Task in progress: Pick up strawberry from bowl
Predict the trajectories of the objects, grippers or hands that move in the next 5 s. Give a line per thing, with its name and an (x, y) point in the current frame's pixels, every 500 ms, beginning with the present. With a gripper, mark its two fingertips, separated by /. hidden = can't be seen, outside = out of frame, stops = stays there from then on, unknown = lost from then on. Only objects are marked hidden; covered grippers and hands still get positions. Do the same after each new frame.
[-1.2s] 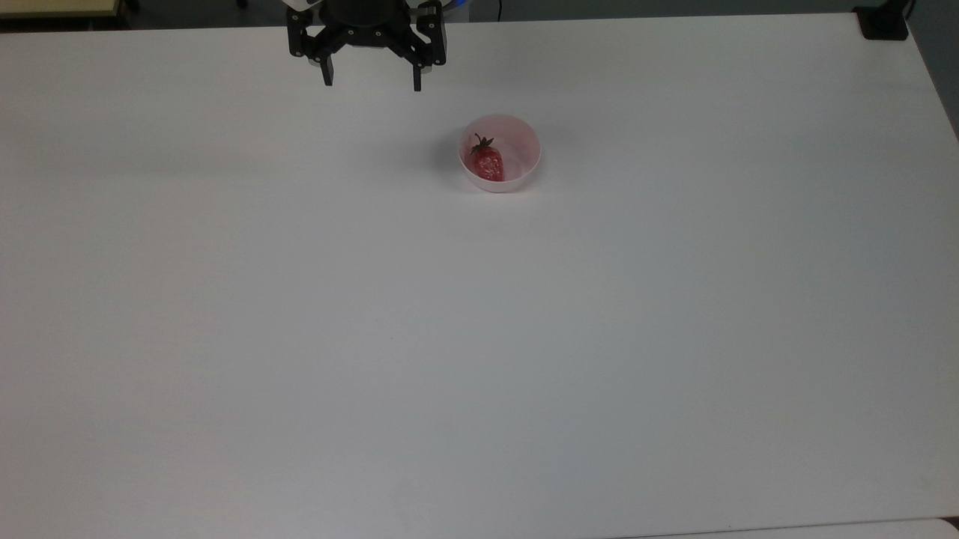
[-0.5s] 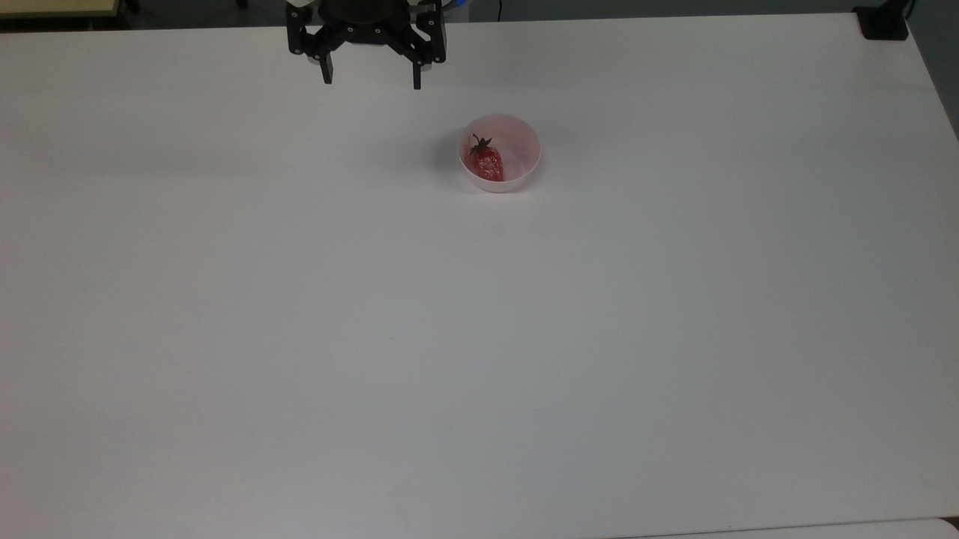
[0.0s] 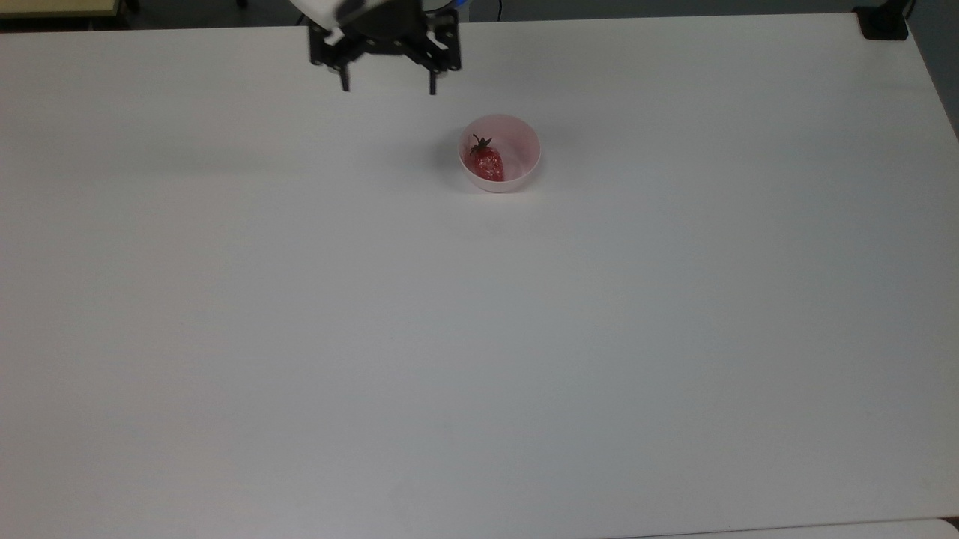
red strawberry: (487, 160) (487, 160) (487, 160) (493, 158) (495, 156) (494, 156) (494, 156) (495, 156) (500, 156) (503, 154) (512, 128)
gripper: (347, 84)/(425, 86) (431, 122)/(496, 115) (458, 155)/(500, 137) (466, 162)/(504, 141) (463, 166)/(505, 142) (472, 160)/(515, 133) (494, 160)/(528, 132) (483, 164)/(510, 135) (483, 159)/(502, 138) (487, 156)/(502, 140) (493, 128)/(511, 112)

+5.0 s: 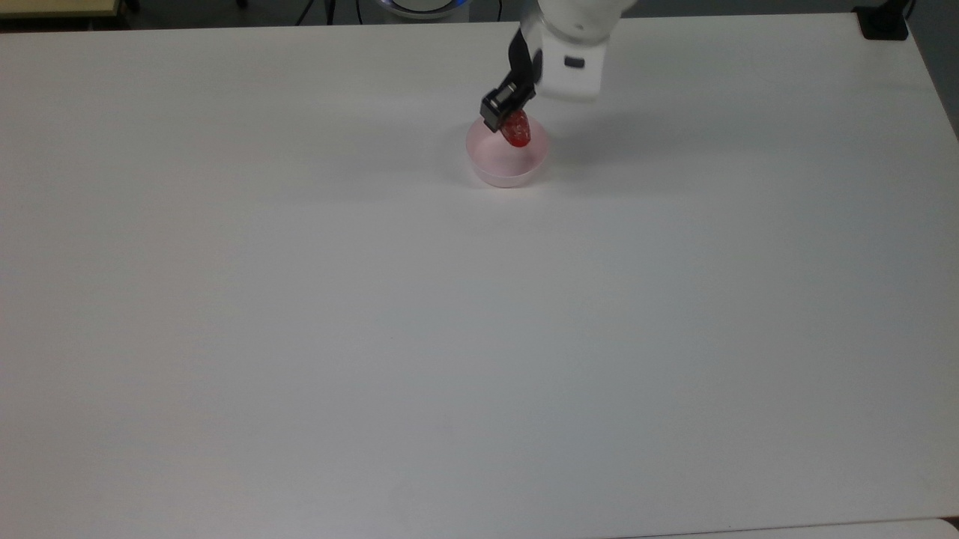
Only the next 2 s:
red strawberry: (512, 126) (427, 174) (354, 229) (350, 246) (349, 247)
gripper: (493, 125)/(511, 110) (373, 160)/(400, 151) (339, 229)/(367, 223) (298, 215)/(367, 219) (278, 91)/(357, 111)

